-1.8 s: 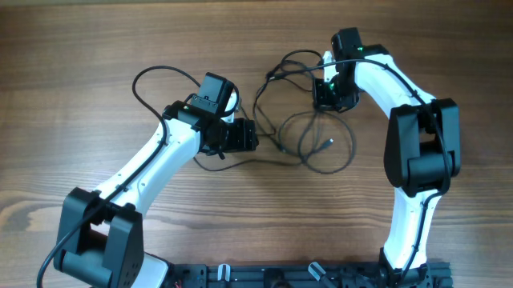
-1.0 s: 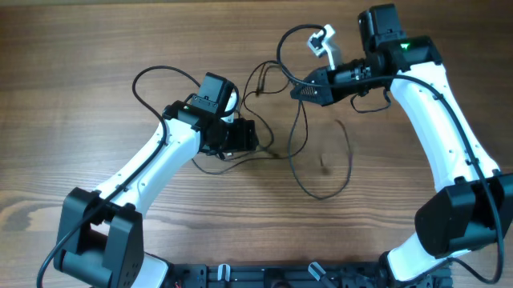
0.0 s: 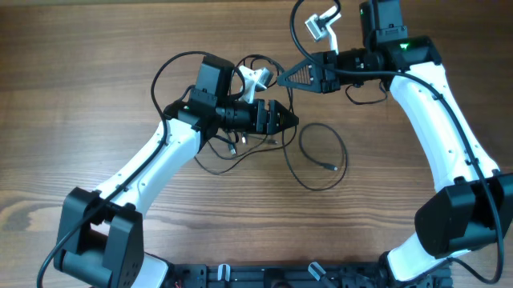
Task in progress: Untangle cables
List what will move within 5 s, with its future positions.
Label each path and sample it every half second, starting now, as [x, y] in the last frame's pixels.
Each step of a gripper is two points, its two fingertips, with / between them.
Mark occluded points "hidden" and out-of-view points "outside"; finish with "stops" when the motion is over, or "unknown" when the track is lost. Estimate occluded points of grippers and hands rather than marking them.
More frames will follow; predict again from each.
long thin black cable: [263, 108] [287, 116] [310, 123] [325, 128] [323, 133] [337, 129] [346, 126] [346, 126] [346, 126] [346, 126] [365, 115]
thin coiled black cable: [250, 107] [236, 110] [221, 112] [212, 114] [212, 114] [212, 114] [212, 114] [213, 113] [213, 113] [215, 112] [233, 111]
thick black cable: [284, 150] [261, 151] [239, 153] [228, 154] [230, 154] [231, 154] [231, 155] [231, 157] [231, 159] [232, 161] [237, 160]
robot's left gripper: [281, 121]/[297, 121] [240, 145]/[240, 145] [158, 153]/[158, 153] [153, 155]/[153, 155] [159, 154]/[159, 154] [159, 153]/[159, 153] [155, 154]/[156, 154] stops
robot's right gripper: [278, 80]/[278, 80] [283, 76]/[283, 76] [394, 86]/[394, 86] [430, 88]/[430, 88] [401, 86]/[435, 108] [301, 115]/[333, 105] [249, 157]/[271, 131] [241, 166]/[259, 144] [236, 170]/[253, 150] [250, 166]/[251, 165] [281, 130]/[282, 130]

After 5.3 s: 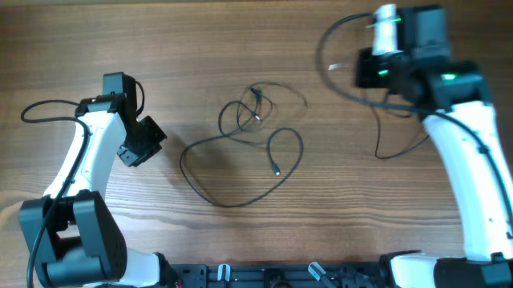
long thin black cable: [393, 100] [421, 97] [435, 107] [430, 104] stops
robot's left gripper: [154, 154]/[155, 153] [154, 154]/[155, 153] [154, 155]/[155, 154] [154, 155]/[155, 154] [153, 155]/[156, 153] [153, 155]/[156, 152] [159, 155]/[163, 151] [184, 170]/[193, 165] [198, 180]/[210, 175] [187, 187]/[204, 180] [198, 184]/[198, 184]
robot's right gripper: [364, 62]/[365, 62] [468, 38]/[468, 39] [485, 81]/[485, 81] [441, 67]/[465, 90] [390, 82]/[420, 101] [319, 108]/[350, 109] [259, 135]/[285, 136] [265, 134]/[288, 139] [266, 138]/[289, 143] stops

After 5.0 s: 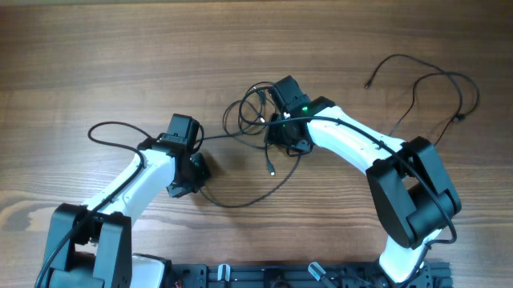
thin coiled black cable: [262, 114] [263, 113] [309, 108] [387, 101] [442, 96] [444, 107] stops
thick black cable: [242, 158] [241, 158] [240, 161] [239, 166] [238, 170] [239, 170] [256, 163] [261, 165] [253, 166] stops
robot's left gripper: [198, 184]/[198, 184] [192, 181]/[192, 181] [189, 182]/[190, 182] [172, 185]/[172, 185] [169, 186]/[170, 186] [174, 185]/[174, 185] [220, 146]/[220, 146] [212, 169]/[214, 168] [194, 175]/[208, 169] stops
robot's right gripper: [269, 137]/[286, 142] [272, 133]/[285, 139] [294, 136]/[294, 136] [447, 79]/[448, 79] [481, 103]/[482, 103] [473, 81]/[495, 116] [415, 74]/[442, 100] [294, 115]/[328, 119] [259, 156]/[293, 157] [255, 150]/[285, 155] [261, 146]/[290, 151]

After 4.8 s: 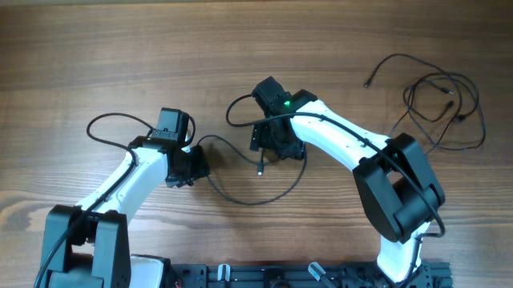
thick black cable: [253, 166] [253, 166] [253, 166] [253, 165] [262, 154] [272, 141] [374, 94] [460, 96] [455, 100] [449, 105] [446, 107]
robot's left gripper: [195, 176]/[207, 170] [195, 175]/[207, 170] [195, 175]/[207, 170] [194, 176]/[207, 171] [192, 177]/[209, 170] [189, 178]/[212, 169] [189, 179]/[212, 169] [189, 180]/[212, 170] [189, 180]/[212, 171] [195, 161]/[225, 155] [159, 165]/[198, 153]
robot's right gripper: [258, 148]/[287, 154] [264, 143]/[292, 148] [265, 150]/[282, 153] [272, 151]/[272, 151] [277, 138]/[277, 138] [292, 98]/[292, 98] [402, 48]/[403, 48] outside [481, 66]/[490, 75] [410, 51]/[427, 59] [330, 81]/[367, 81]

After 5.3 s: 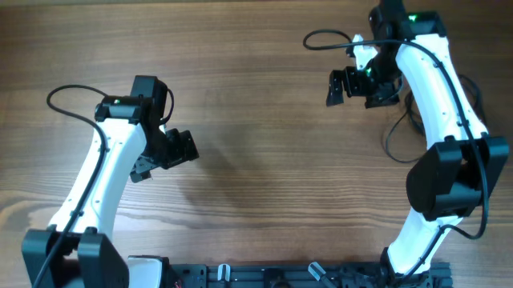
robot's left gripper: [152, 175]/[191, 160] [141, 181]/[182, 168] [133, 182]/[174, 170] [133, 182]/[174, 170] [133, 182]/[175, 170] [133, 182]/[175, 170] [133, 182]/[175, 170] [133, 182]/[175, 170] [133, 182]/[175, 170] [132, 183]/[174, 171] [139, 161]/[175, 156]
robot's right gripper: [328, 105]/[365, 106] [344, 122]/[384, 122] [352, 137]/[394, 135] [351, 138]/[392, 138] [366, 132]/[413, 127] [372, 139]/[420, 131] [364, 146]/[410, 141] [361, 149]/[406, 144] stops

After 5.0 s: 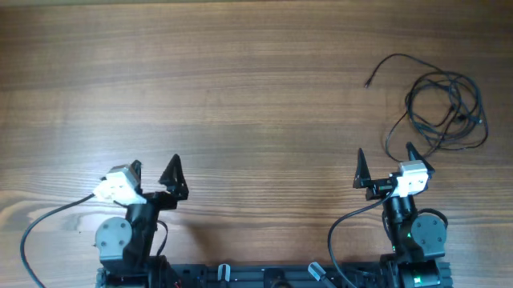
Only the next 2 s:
robot's left gripper: [139, 161]/[175, 156] [135, 145]/[178, 147] [141, 152]/[183, 154] stops

